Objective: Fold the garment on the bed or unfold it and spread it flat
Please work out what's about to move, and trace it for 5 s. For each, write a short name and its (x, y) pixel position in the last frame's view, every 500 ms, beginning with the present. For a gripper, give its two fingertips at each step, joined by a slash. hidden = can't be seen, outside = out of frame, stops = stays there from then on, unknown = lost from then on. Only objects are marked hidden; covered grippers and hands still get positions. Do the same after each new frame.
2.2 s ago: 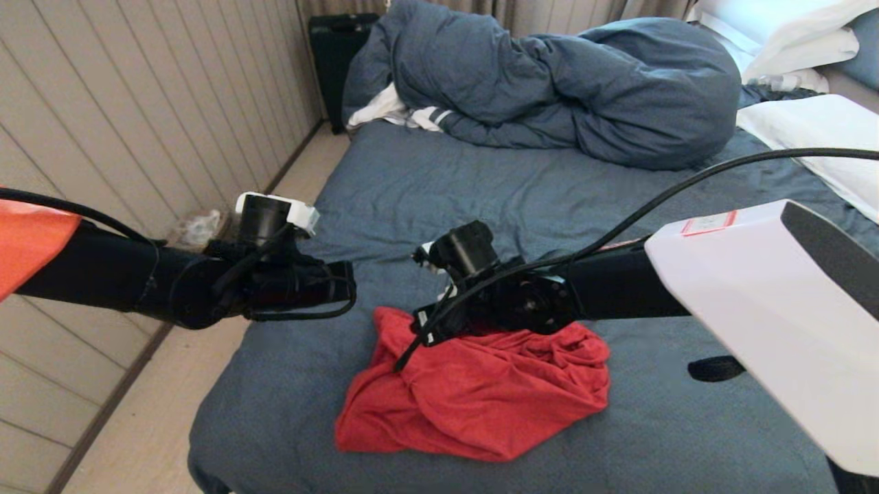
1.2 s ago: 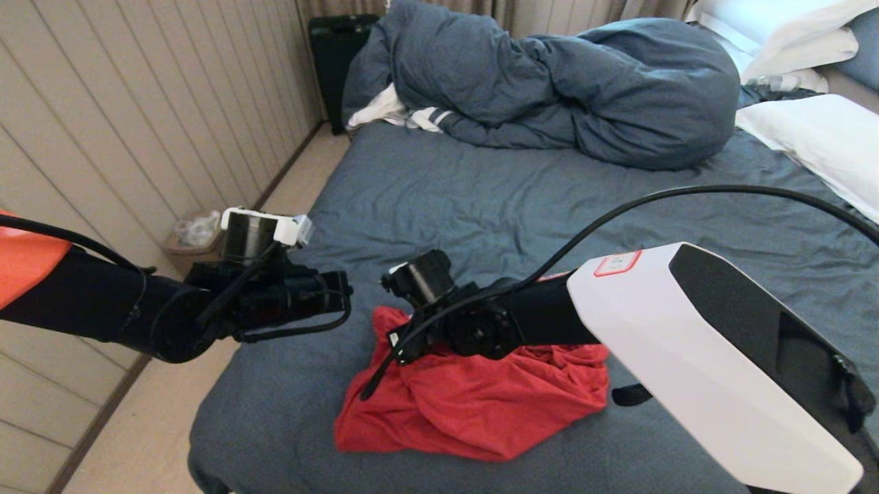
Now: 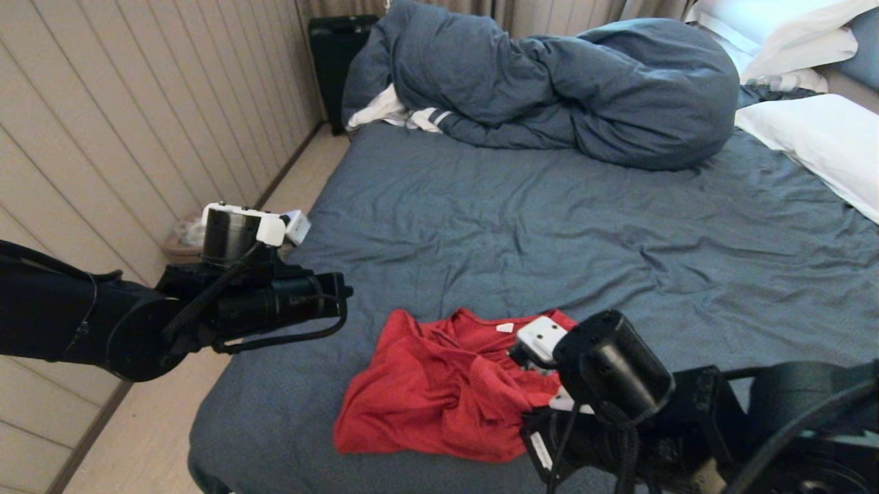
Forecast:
red T-shirt: (472, 386) (476, 393) (477, 395) (477, 395) (477, 395) (477, 395) (477, 395) (477, 395) (477, 393) (472, 382) (447, 351)
robot's left gripper: (348, 290)/(349, 290) (356, 292)/(356, 292) (357, 287)/(358, 287) (382, 256)/(383, 255) (425, 289)/(426, 289) (428, 311)/(456, 318) (427, 318)/(467, 331) (433, 319)/(467, 330) (448, 325)/(450, 326) (437, 294)/(439, 294) (394, 265)/(395, 266)
robot's right gripper: (525, 418)/(527, 416) (578, 478)/(580, 476) outside/(595, 463) (542, 355)/(567, 346) (560, 306)/(562, 306) (578, 301)/(580, 301) stops

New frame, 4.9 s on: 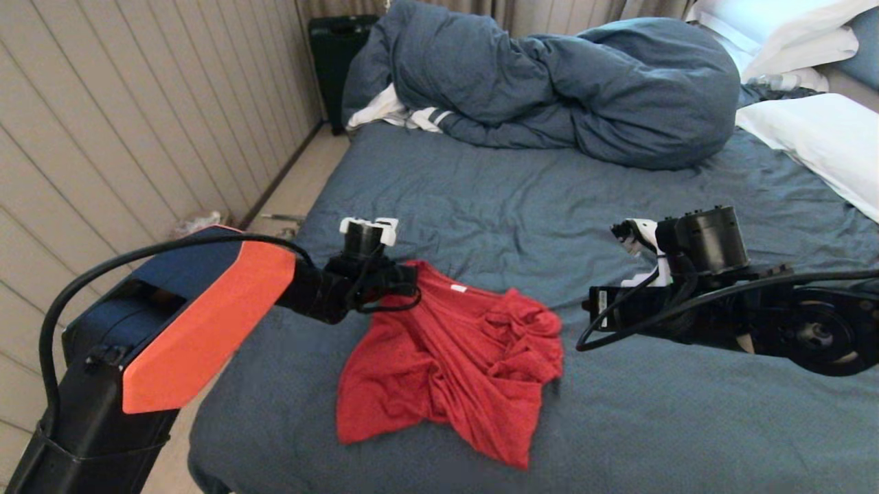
red T-shirt: (455, 358) (428, 330) (416, 319) stops
robot's left gripper: (404, 271)/(406, 271) (368, 254)/(370, 254) (358, 252)/(360, 252) (350, 255)/(365, 256) (333, 254)/(368, 255) (319, 272)/(364, 274) (350, 284)/(351, 284) (356, 318)/(357, 318) (363, 329)/(389, 331) (359, 303)/(402, 306) (357, 307)/(405, 311)
robot's right gripper: (582, 305)/(584, 305) (578, 309)/(580, 309) (572, 307)/(573, 307) (571, 307)/(573, 307) (569, 302)/(571, 302) (560, 290)/(561, 290) (536, 287)/(538, 287) (529, 294)/(530, 293) (520, 300)/(522, 299) stops

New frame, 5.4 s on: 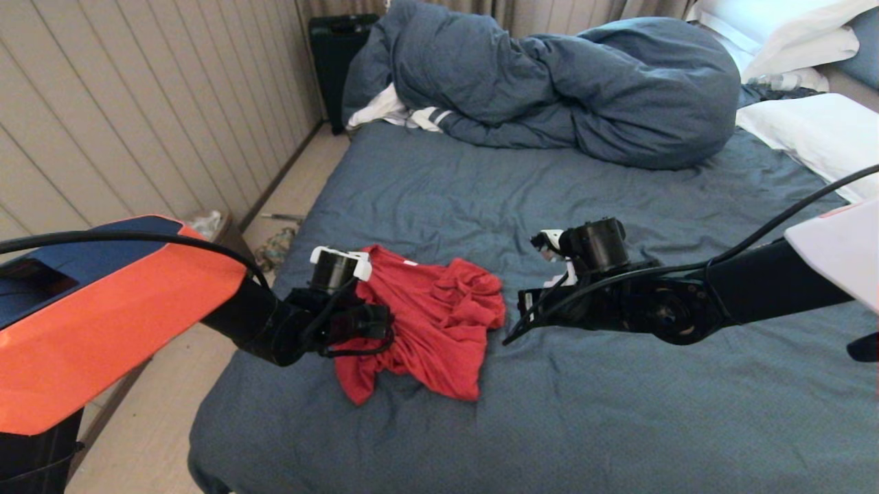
red T-shirt: (415, 318) (415, 323) (411, 333) (408, 333) stops
robot's left gripper: (359, 313)/(392, 316) (375, 316)/(377, 316) (372, 329)/(374, 329) (330, 315)/(331, 315) (351, 331)/(353, 331) (354, 340)/(355, 341) (330, 328)/(362, 332) (318, 288)/(365, 290) (319, 276)/(368, 276) (323, 287)/(372, 287) (336, 289)/(357, 289)

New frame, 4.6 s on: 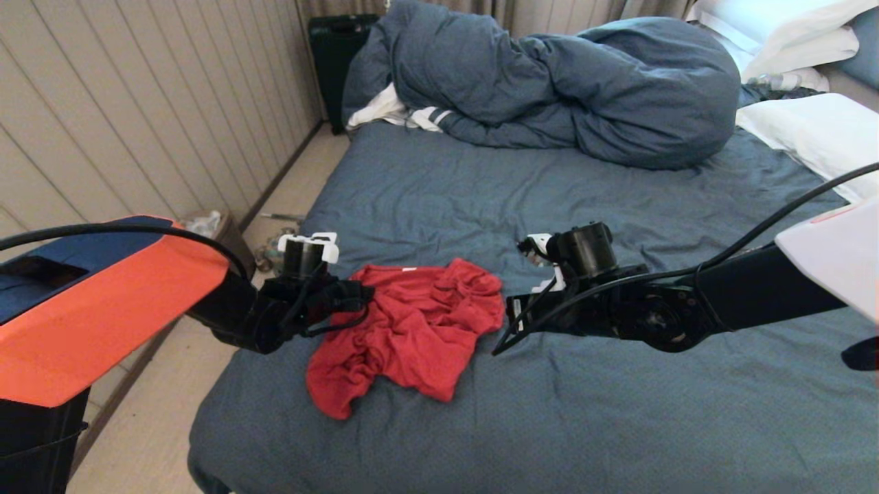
red T-shirt: (402, 332) (402, 332) (402, 331) (400, 330) (396, 329) (395, 330) (394, 332) (391, 335) (387, 341) (386, 348) (390, 365)
robot's left gripper: (325, 287)/(372, 288) (344, 289)/(345, 289) (343, 286)/(345, 286) (329, 269)/(331, 269) (305, 274)/(307, 274) (325, 282)/(327, 282) (317, 299)/(319, 300) (307, 326)/(309, 326) (282, 337)/(285, 338) (272, 338)/(275, 338) (273, 358)/(276, 359)
robot's right gripper: (506, 311)/(508, 311) (506, 310)/(507, 310) (505, 311)/(507, 310) (507, 311)/(508, 310) (505, 310)/(506, 310) (491, 302)/(493, 302) (475, 299)/(476, 299) (445, 300)/(446, 300) (420, 326)/(422, 326) (435, 382)/(436, 382) (467, 414)/(469, 414)

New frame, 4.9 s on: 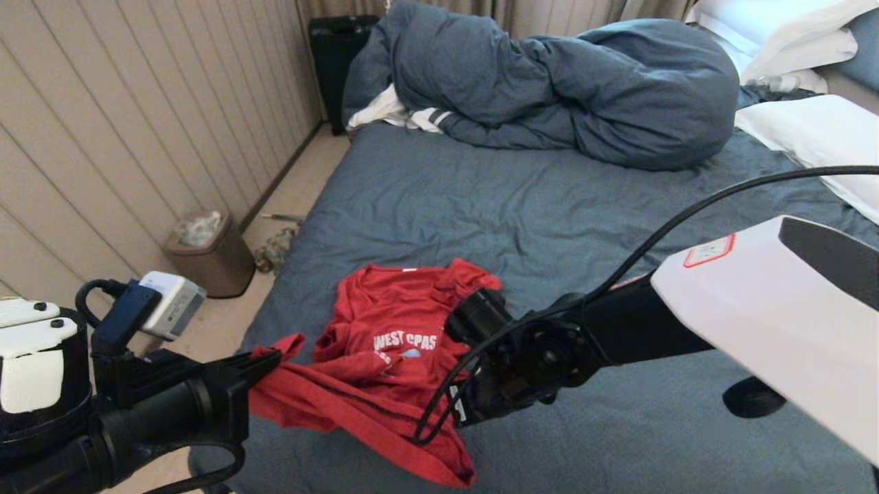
robot's left gripper: (272, 353)/(275, 354) (273, 380)/(276, 381) (248, 367)/(290, 383) (252, 314)/(310, 323) (291, 266)/(340, 265) (340, 260)/(340, 260) (348, 288)/(349, 288) (353, 306)/(353, 306) (349, 293)/(349, 293) (343, 287)/(343, 287) (329, 274)/(330, 274)
robot's right gripper: (464, 412)/(466, 411) (467, 400)/(469, 399) (462, 379)/(464, 379) (455, 336)/(457, 336) (454, 292)/(456, 292) (463, 278)/(465, 278) (449, 283)/(451, 283) (423, 323)/(424, 322) (466, 351)/(468, 351) (517, 350)/(519, 350) (526, 329)/(528, 329)

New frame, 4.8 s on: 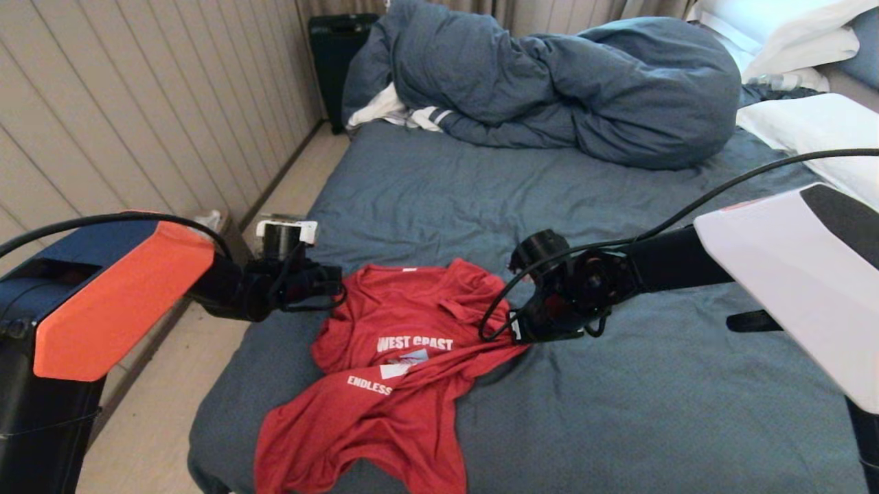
robot's right gripper: (524, 337)/(526, 336) (542, 321)/(544, 321) (501, 291)/(503, 291) (468, 305)/(470, 305) (455, 307)/(471, 302) (434, 310)/(472, 298) (441, 312)/(465, 305) (460, 292)/(462, 292) (523, 256)/(525, 256) (569, 265)/(571, 265) (585, 282)/(588, 282)

